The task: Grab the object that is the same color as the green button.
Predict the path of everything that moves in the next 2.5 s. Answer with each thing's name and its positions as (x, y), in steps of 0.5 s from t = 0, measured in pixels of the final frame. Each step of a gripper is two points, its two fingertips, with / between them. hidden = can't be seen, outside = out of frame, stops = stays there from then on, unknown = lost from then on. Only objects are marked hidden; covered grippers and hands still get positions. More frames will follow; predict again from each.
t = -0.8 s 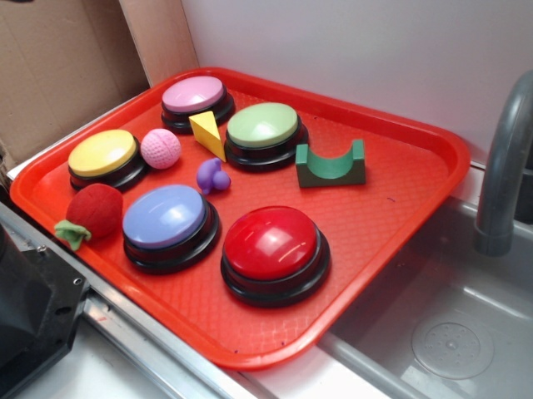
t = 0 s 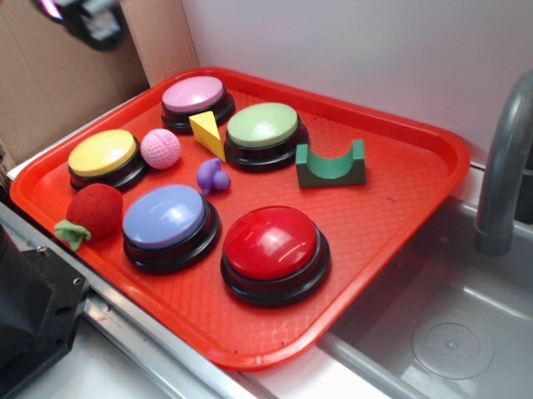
green arch block: (331, 165) (331, 165) (331, 165) (306, 148) (281, 130) (261, 116)
robot's right gripper: (91, 31)/(125, 51) (253, 92)/(274, 125) (327, 144)/(350, 179) (367, 159)/(384, 196) (353, 167)/(367, 192) (287, 104)/(315, 122)

